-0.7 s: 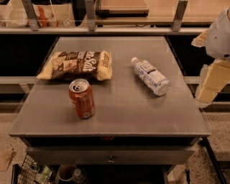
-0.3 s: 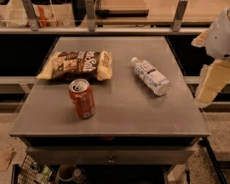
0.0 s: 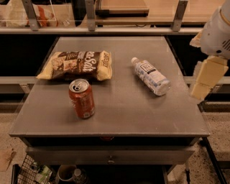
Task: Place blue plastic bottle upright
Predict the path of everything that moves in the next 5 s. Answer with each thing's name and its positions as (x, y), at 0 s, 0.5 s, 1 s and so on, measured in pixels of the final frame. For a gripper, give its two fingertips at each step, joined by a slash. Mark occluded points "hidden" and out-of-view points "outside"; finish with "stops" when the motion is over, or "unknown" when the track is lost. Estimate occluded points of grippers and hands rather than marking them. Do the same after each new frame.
robot gripper with yellow fingers: (194, 101)/(192, 44) (167, 86)/(181, 39) (149, 70)/(181, 33) (137, 58)/(185, 30) (135, 56)/(188, 32) (133, 55)/(186, 33) (126, 56)/(176, 36) (127, 59)/(175, 42) (129, 62)/(173, 48) (130, 66)/(172, 54) (132, 70)/(172, 61)

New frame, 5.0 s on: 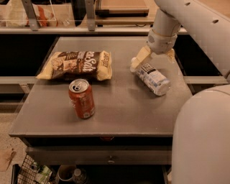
clear plastic bottle with blue-white label: (151, 77) (153, 76) (156, 75) (153, 67) (150, 58) (155, 45) (157, 40) (156, 38) (157, 39) (159, 43) (161, 53)
robot gripper with yellow fingers: (132, 70)/(172, 61) (137, 73)/(166, 64) (142, 76)/(160, 66) (140, 66)/(153, 56) (138, 56)/(147, 46) (144, 42)/(150, 34) (146, 37)/(152, 29) (146, 36)/(152, 29) (147, 38)/(153, 31) (150, 44)/(156, 36) (152, 54)/(158, 46)

